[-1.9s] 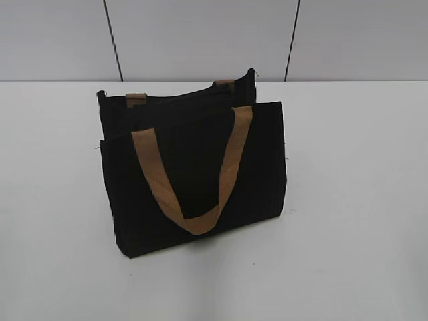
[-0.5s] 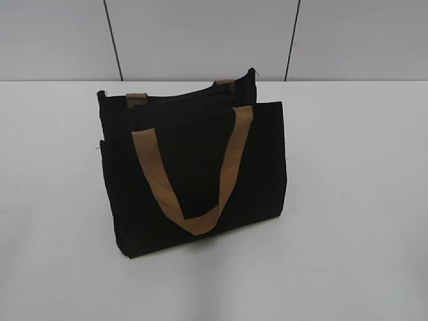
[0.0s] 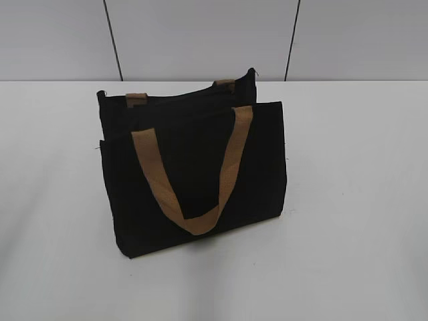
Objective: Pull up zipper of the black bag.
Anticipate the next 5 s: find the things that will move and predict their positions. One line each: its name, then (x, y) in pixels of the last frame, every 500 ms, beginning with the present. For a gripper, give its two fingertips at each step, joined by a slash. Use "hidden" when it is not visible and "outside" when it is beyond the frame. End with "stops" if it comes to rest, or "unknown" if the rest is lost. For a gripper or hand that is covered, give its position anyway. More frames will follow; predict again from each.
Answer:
robot's left gripper: outside (14, 113)/(49, 129) (78, 184)/(101, 205) (108, 183)/(125, 205) (120, 172)/(130, 186) (125, 180)/(130, 188) (126, 184)/(126, 185) (105, 138)/(105, 138) (81, 87)/(82, 88) (69, 73)/(70, 73) (69, 72)/(69, 73)

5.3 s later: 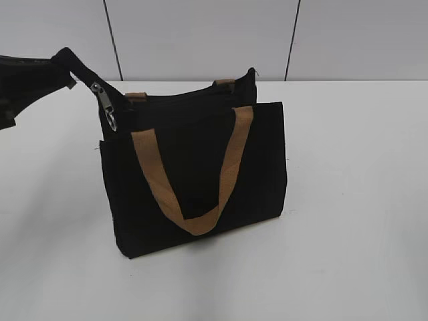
robot's left gripper: (68, 71)/(69, 72) (68, 71)/(69, 72) (67, 69)/(68, 69) (66, 67)/(67, 68) (66, 67)/(67, 68) (66, 67)/(67, 68) (66, 68)/(67, 68) (66, 68)/(67, 68) (66, 68)/(66, 68) (53, 61)/(54, 61) (40, 55)/(41, 56)
robot's right gripper: outside outside (283, 102)/(316, 85) (138, 110)/(172, 91) (97, 139)/(131, 118) (94, 134)/(118, 123) (101, 129)/(109, 125) (104, 123)/(104, 123) (129, 110)/(129, 110) (164, 109)/(164, 109) (201, 101)/(201, 101)

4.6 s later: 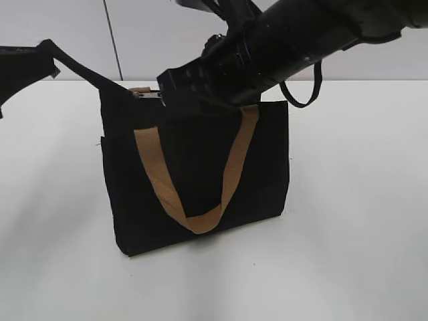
black tote bag with brown handles: (193, 164) (189, 163) (189, 162) (185, 168) stops
robot's left gripper: (50, 58)/(51, 59) (39, 55)/(40, 56) (38, 56)/(39, 56) (42, 62)/(45, 64) (1, 77)/(36, 85) outside outside outside outside outside outside
robot's right gripper: (172, 111)/(172, 111) (214, 98)/(214, 98) (258, 89)/(258, 89) (254, 89)/(263, 88) (256, 93)/(292, 84) (289, 102)/(328, 92) (399, 129)/outside outside outside stops

